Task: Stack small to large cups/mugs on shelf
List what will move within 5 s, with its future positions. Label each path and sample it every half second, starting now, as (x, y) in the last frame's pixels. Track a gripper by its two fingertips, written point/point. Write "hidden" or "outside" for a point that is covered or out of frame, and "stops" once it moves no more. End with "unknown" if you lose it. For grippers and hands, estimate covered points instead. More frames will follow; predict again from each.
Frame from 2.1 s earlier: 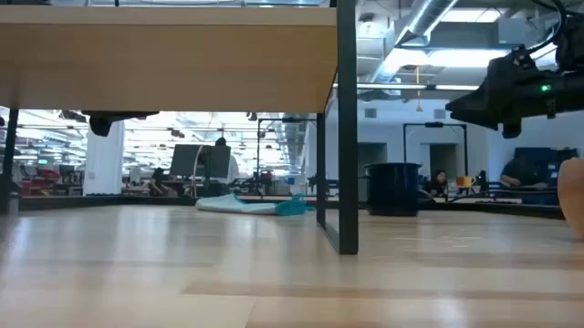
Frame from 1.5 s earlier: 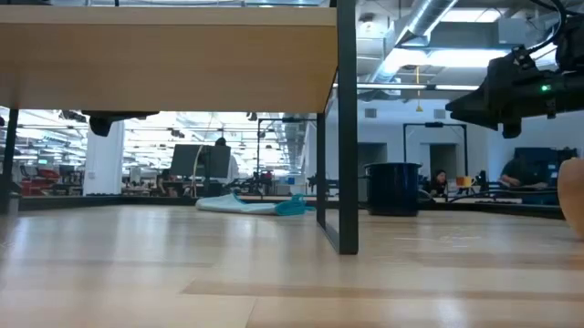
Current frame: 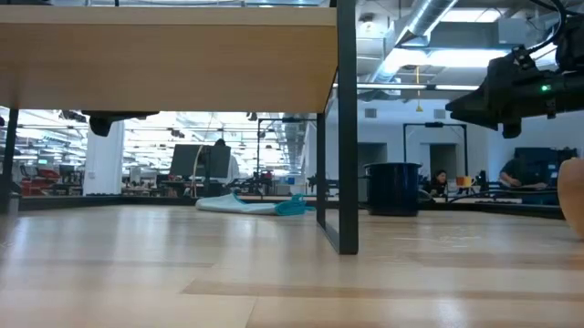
robot's right gripper: (447, 107)/(452, 116) (447, 107)/(452, 116) (447, 107)/(452, 116) (447, 107)/(452, 116) (447, 107)/(452, 116) (447, 108)/(453, 116) (447, 108)/(452, 116) (447, 108)/(452, 116) (446, 106)/(452, 117) (446, 104)/(452, 119) (450, 73)/(454, 91)

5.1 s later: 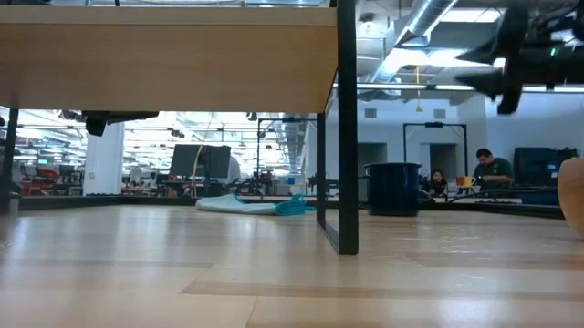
terracotta cup: (580, 198) (580, 198) (580, 198) (580, 198) (580, 198) (580, 198) (580, 198) (580, 198) (580, 198) (581, 195) (571, 156)
robot's right gripper: (453, 58)/(456, 77) outside outside outside outside/(469, 29) (526, 47)/(502, 71) (565, 109)/(534, 128) outside outside outside outside

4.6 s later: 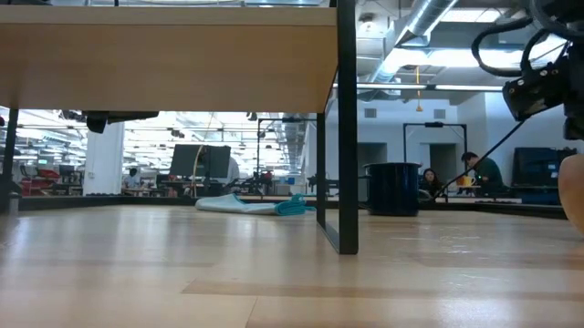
terracotta cup: (581, 193) (568, 142) (491, 88) (415, 34) (339, 0) (301, 0) (277, 0) (268, 0) stops
robot's left gripper: (166, 110)/(166, 110) (166, 110)/(166, 110) (166, 110)/(166, 110) (166, 111)/(166, 111) (166, 112)/(166, 111) (167, 116)/(167, 116) (168, 122)/(168, 122) (174, 89)/(174, 89) (174, 86)/(174, 86) (174, 91)/(174, 91) (174, 92)/(174, 92)
robot's right gripper: outside (581, 147)/(580, 149) (490, 67)/(490, 69) (421, 26)/(421, 29) outside/(348, 2) (316, 12)/(315, 15) (283, 6)/(283, 10) (272, 33)/(272, 36) (275, 41)/(275, 44) (282, 49)/(283, 52) (281, 52)/(282, 56)

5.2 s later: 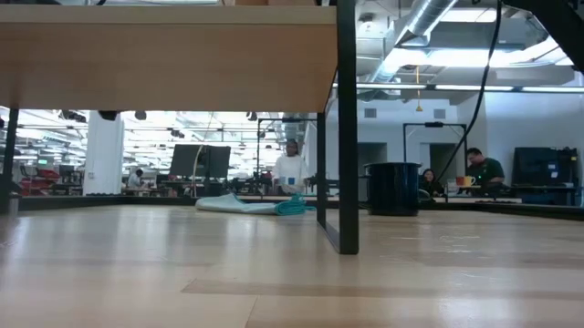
robot's right gripper: (279, 52)/(279, 56) (281, 55)/(281, 58) (281, 54)/(281, 59) (281, 54)/(281, 59) (280, 53)/(281, 59) (279, 50)/(281, 64) (276, 47)/(279, 66) (287, 12)/(288, 35) outside outside (387, 45)/(391, 51)

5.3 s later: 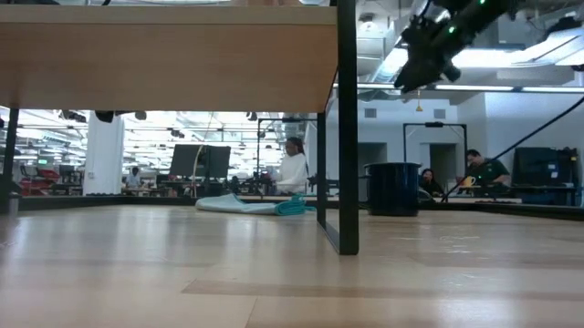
dark blue enamel mug: (392, 189) (392, 189) (392, 189) (392, 189) (391, 189) (391, 189) (392, 187) (390, 184) (388, 180) (363, 164) (333, 153)
robot's right gripper: (395, 87)/(403, 91) (390, 136)/(399, 139) (394, 166)/(401, 167) (400, 169)/(407, 170) (401, 170)/(407, 170) (406, 171)/(412, 172) (408, 172)/(412, 172) (409, 171)/(410, 172) (400, 160)/(401, 161) (376, 138)/(377, 138) (348, 120)/(349, 121)

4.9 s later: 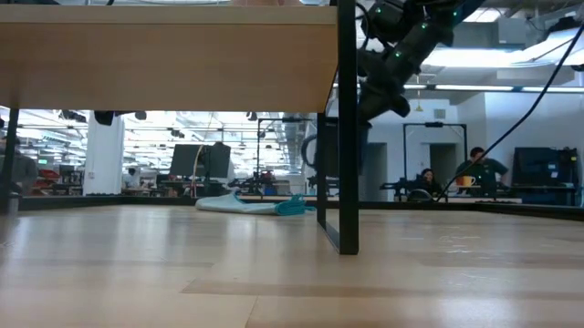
dark blue enamel mug: (339, 149) (312, 168) (285, 180) (270, 179) (270, 179) (271, 180) (271, 182) stops
robot's left gripper: (172, 98)/(172, 98) (172, 98)/(172, 98) (172, 99)/(172, 99) (170, 108)/(170, 108) (170, 108)/(170, 108) (170, 108)/(170, 108) (168, 114)/(168, 114) stops
robot's right gripper: (354, 122)/(355, 123) (327, 144)/(328, 145) (293, 146)/(293, 147) (287, 145)/(287, 146) (283, 143)/(284, 144) (283, 143)/(286, 147) (282, 142)/(285, 146) (284, 141)/(289, 150) (270, 110)/(278, 124) (296, 77)/(302, 88) (347, 60)/(354, 72)

